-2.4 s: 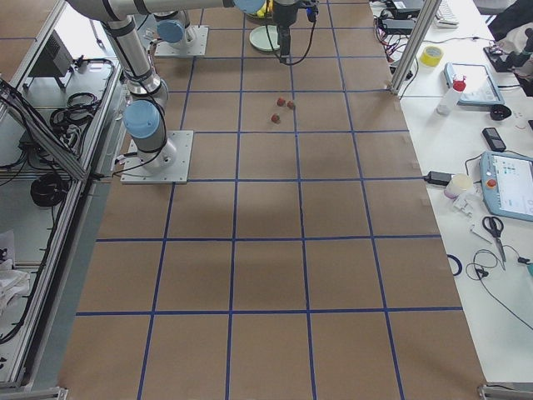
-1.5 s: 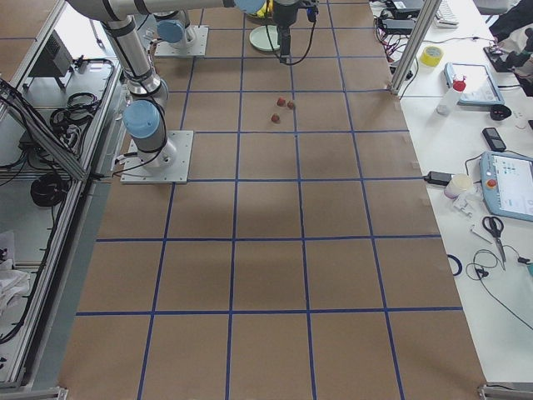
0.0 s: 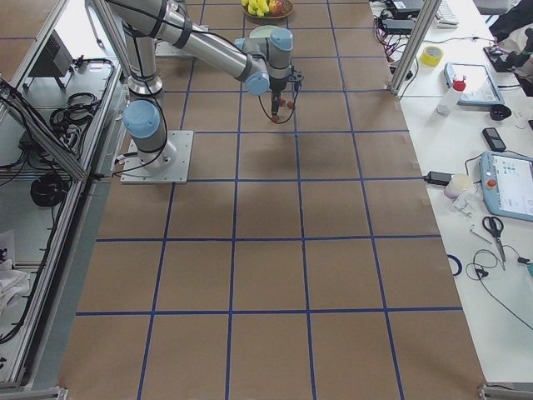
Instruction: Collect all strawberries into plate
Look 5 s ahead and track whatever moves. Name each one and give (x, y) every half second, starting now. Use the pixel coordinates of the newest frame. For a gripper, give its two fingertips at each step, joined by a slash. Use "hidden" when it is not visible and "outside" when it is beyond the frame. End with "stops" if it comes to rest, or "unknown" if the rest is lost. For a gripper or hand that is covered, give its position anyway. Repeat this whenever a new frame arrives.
red strawberry: (276, 118) (276, 118) (276, 118) (276, 117) (276, 110) (275, 94) (272, 86) stops
robot's right gripper: (275, 98)/(274, 113) (275, 108)/(273, 122) (274, 114)/(272, 123) (274, 117)/(273, 123) (275, 110)/(274, 116) (271, 86)/(270, 91) (269, 79)/(268, 84) (270, 79)/(268, 88) (276, 75)/(273, 89) (290, 88)/(285, 101) (291, 97)/(287, 109)

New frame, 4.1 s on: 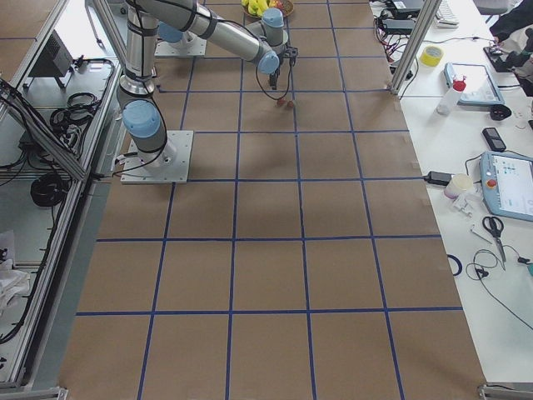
red strawberry: (291, 105) (291, 105) (291, 105) (291, 103) (291, 95) (289, 86) (279, 78) (272, 72) (271, 73) (271, 74) hidden
robot's right gripper: (277, 75)/(273, 89) (291, 89)/(286, 102) (291, 97)/(287, 109) (290, 102)/(286, 111) (292, 102)/(290, 106) (290, 83)/(289, 88) (275, 69)/(275, 74) (271, 70)/(271, 75) (271, 62)/(271, 76) (274, 58)/(274, 72) (278, 78)/(277, 91)

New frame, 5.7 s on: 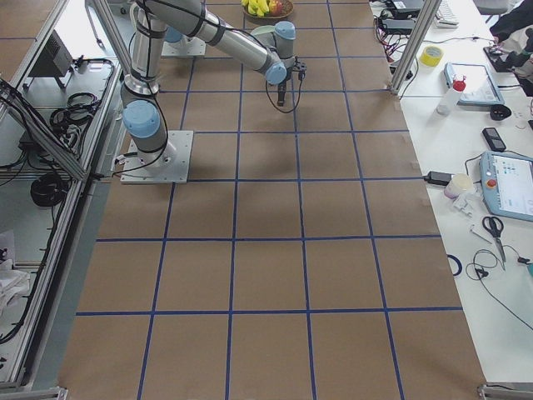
red strawberry: (281, 102) (281, 90) (281, 78) (279, 69) (275, 63) (272, 63) (270, 65) stops
robot's right gripper: (281, 95)/(280, 105) (281, 100)/(281, 106) (284, 88)/(283, 92) (280, 62)/(279, 68) (274, 61)/(274, 66) (270, 64)/(270, 68) (270, 61)/(270, 69) (270, 50)/(269, 63) (281, 48)/(281, 62) (294, 42)/(293, 58) (296, 27)/(295, 43)

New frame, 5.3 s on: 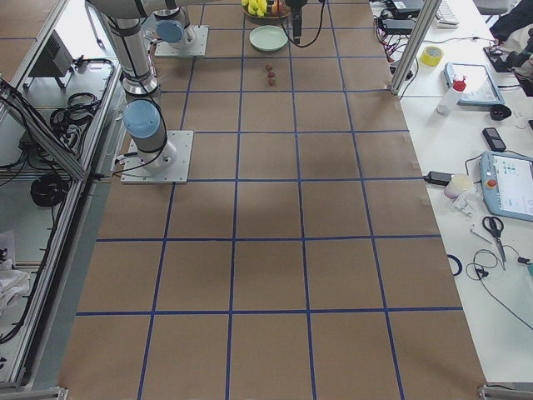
red strawberry: (268, 67) (268, 67) (268, 67) (268, 67) (268, 67) (269, 66) (270, 64) (270, 53) (270, 40) (270, 32) (270, 33)
robot's left gripper: (268, 2)/(269, 12) (267, 23)/(267, 34) (264, 41)/(264, 52) (267, 53)/(266, 63) (269, 58)/(267, 67) (268, 64)/(266, 69) (270, 62)/(269, 66) (274, 42)/(273, 46) (272, 26)/(272, 30) (270, 24)/(270, 32) (278, 30)/(279, 40)
robot's right gripper: (296, 29)/(297, 44) (295, 36)/(297, 52) (287, 41)/(287, 58) stops

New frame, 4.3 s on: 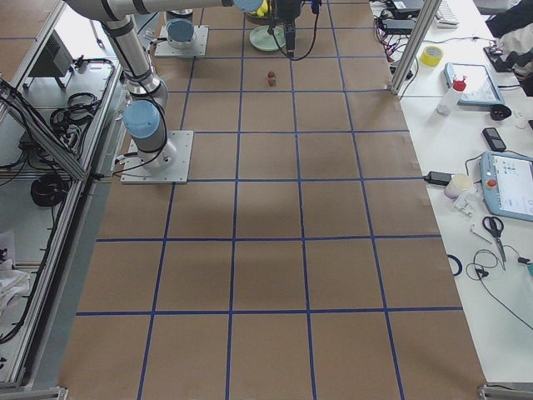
red strawberry: (271, 74) (271, 74) (271, 74) (271, 74) (271, 74) (271, 74) (273, 71) (277, 63) hidden hidden hidden
robot's left gripper: (270, 26)/(269, 32) (275, 27)/(276, 37) (277, 39)/(279, 49) (273, 53)/(278, 63) (270, 62)/(275, 72) (268, 67)/(273, 76) (270, 70)/(272, 74) (276, 59)/(278, 63) (282, 40)/(283, 45) (276, 32)/(277, 36) (273, 29)/(275, 40)

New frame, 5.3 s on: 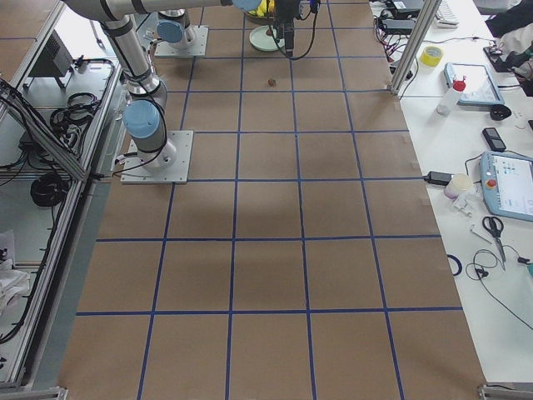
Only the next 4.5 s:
robot's left gripper: (275, 29)/(277, 42) (276, 43)/(278, 55) (277, 53)/(279, 65) (275, 63)/(276, 74) (271, 71)/(272, 83) (270, 78)/(271, 84) (276, 72)/(277, 76) (279, 53)/(280, 58) (281, 36)/(282, 41) (275, 32)/(275, 36)

